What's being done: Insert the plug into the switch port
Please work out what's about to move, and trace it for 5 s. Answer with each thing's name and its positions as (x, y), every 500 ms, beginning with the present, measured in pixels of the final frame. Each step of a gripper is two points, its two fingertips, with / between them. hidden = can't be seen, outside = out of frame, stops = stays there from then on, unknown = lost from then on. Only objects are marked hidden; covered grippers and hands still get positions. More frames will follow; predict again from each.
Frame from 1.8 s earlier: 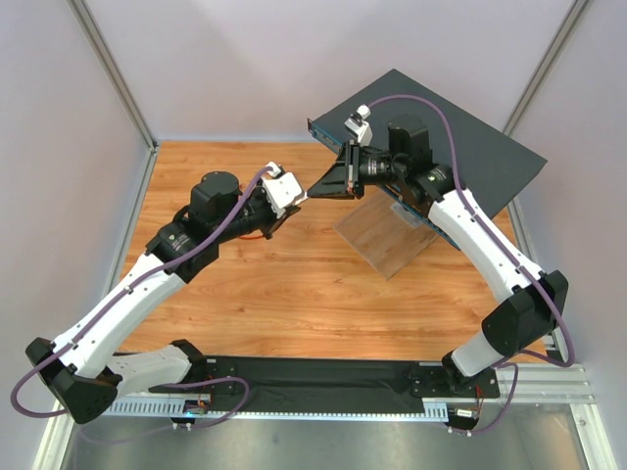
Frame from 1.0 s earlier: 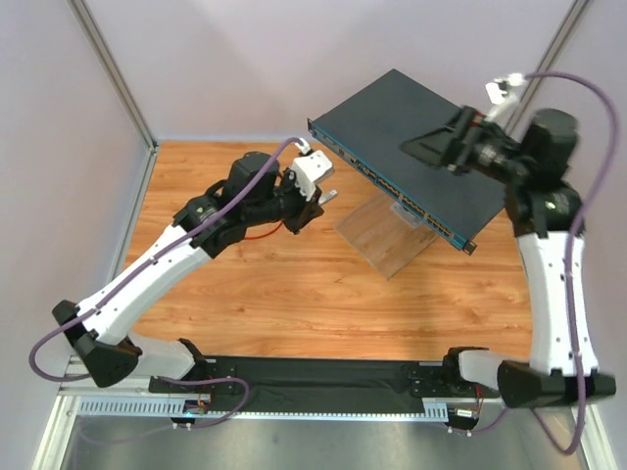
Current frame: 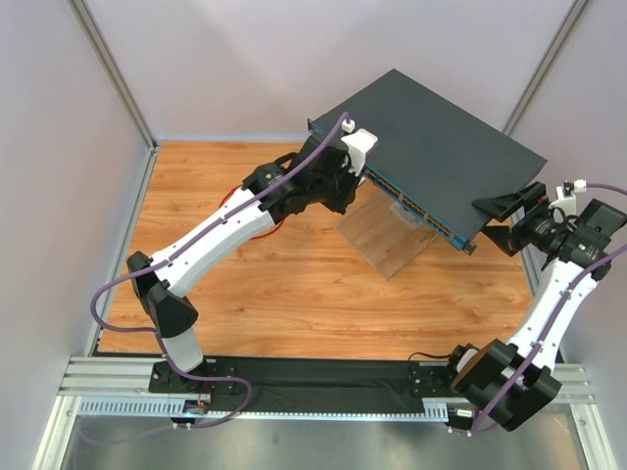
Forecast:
robot's left gripper: (349, 196)/(353, 198) (356, 193)/(359, 195) (357, 193)/(360, 195) (358, 190)/(362, 192) (359, 188)/(362, 191) (359, 191)/(362, 193) (358, 192)/(362, 194) (359, 193)/(363, 196) (359, 190)/(362, 193) (364, 185)/(368, 187) (366, 178)/(372, 182)
robot's right gripper: (476, 202)/(482, 226) (477, 201)/(476, 215) stops

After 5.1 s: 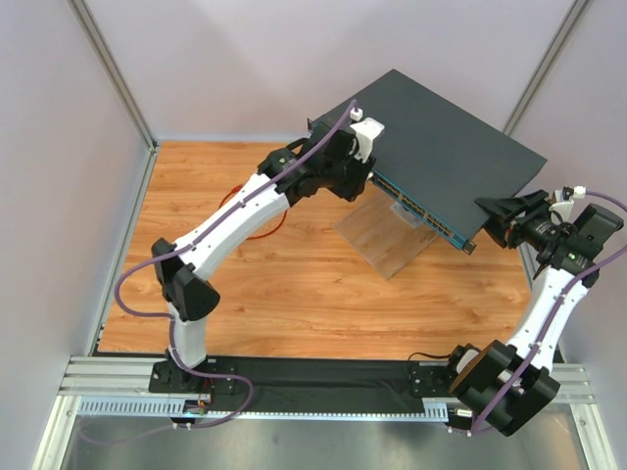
robot's left gripper: (352, 182)/(363, 190) (348, 186)/(348, 186) (363, 181)/(363, 181) (367, 178)/(367, 178) (369, 174)/(369, 174) (372, 174)/(372, 174) (330, 181)/(341, 187) (262, 199)/(280, 205) (231, 172)/(247, 175) (228, 184)/(242, 188) (230, 191)/(237, 193)
robot's right gripper: (477, 201)/(476, 215) (477, 201)/(476, 215) (477, 202)/(476, 215) (476, 202)/(476, 215) (477, 202)/(476, 215) (477, 201)/(476, 215) (477, 202)/(476, 215) (484, 195)/(489, 216) (501, 192)/(519, 216) (513, 181)/(541, 200) (510, 170)/(540, 182)

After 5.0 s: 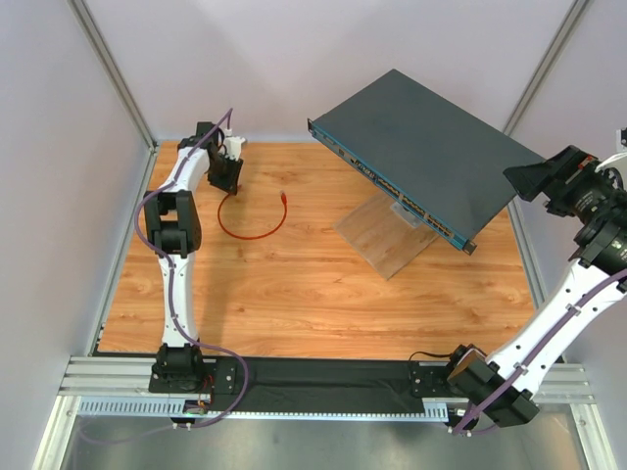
red network cable: (253, 215) (259, 217) (265, 219) (279, 224) (288, 221) (287, 222) (285, 240) (284, 261) (284, 264) (286, 263) (290, 253)
robot's left gripper: (230, 191)/(236, 193) (237, 200)/(237, 200) (240, 183)/(240, 183) (245, 182)/(245, 182) (243, 170)/(243, 170) (242, 168)/(242, 168) (251, 191)/(251, 191) (265, 217)/(265, 217) (272, 222)/(272, 222) (277, 221)/(277, 221) (281, 217)/(283, 238)
robot's right gripper: (509, 169)/(540, 180) (483, 168)/(510, 169) (435, 175)/(459, 168) (393, 188)/(411, 177) (357, 201)/(377, 189) (342, 199)/(360, 189) (318, 193)/(327, 168) (302, 218)/(306, 187) (296, 227)/(297, 203) (293, 222)/(294, 212) (301, 222)/(301, 220)

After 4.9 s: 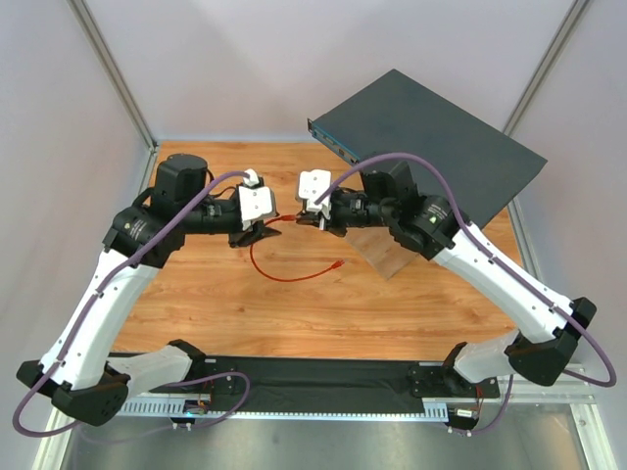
red network cable: (289, 252) (302, 264) (301, 268) (298, 266) (294, 267) (279, 214) (297, 190) (311, 192) (315, 191) (317, 188) (320, 187)
robot's left gripper: (279, 217)/(281, 232) (291, 230)/(290, 248) (297, 241)/(294, 256) (298, 251)/(297, 258) (299, 256)/(299, 256) (297, 206)/(297, 206) (315, 179)/(315, 179) (331, 180)/(331, 180) (336, 174)/(336, 174) stops
robot's right gripper: (298, 219)/(298, 217) (314, 243)/(314, 241) (313, 252)/(313, 251) (314, 253)/(314, 252) (315, 256)/(313, 247) (343, 251)/(352, 208) (415, 205)/(451, 192) (473, 196)/(494, 217) (490, 206)/(496, 234) (488, 202)/(489, 217) (487, 202)/(488, 216)

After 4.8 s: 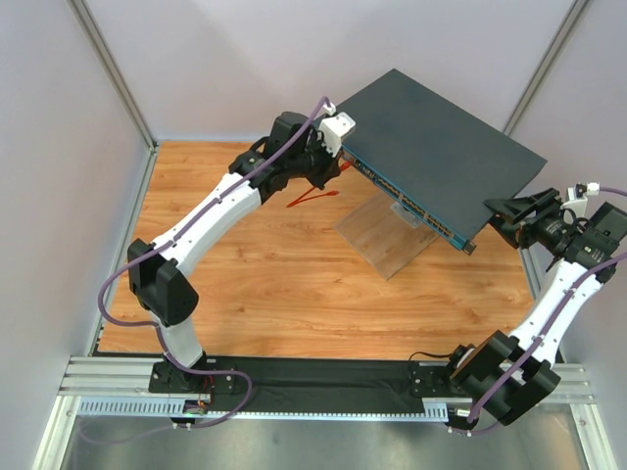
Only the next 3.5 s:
robot's left gripper: (339, 172)/(339, 172) (341, 171)/(341, 171) (342, 171)/(342, 171) (344, 170)/(344, 170) (342, 171)/(344, 174) (303, 187)/(322, 206) (248, 196)/(272, 209) (218, 205)/(247, 220)
robot's right gripper: (487, 202)/(488, 216) (487, 202)/(488, 216) (487, 203)/(487, 216) (487, 202)/(487, 216) (488, 202)/(489, 216) (491, 198)/(494, 217) (514, 189)/(537, 210) (440, 207)/(472, 201)

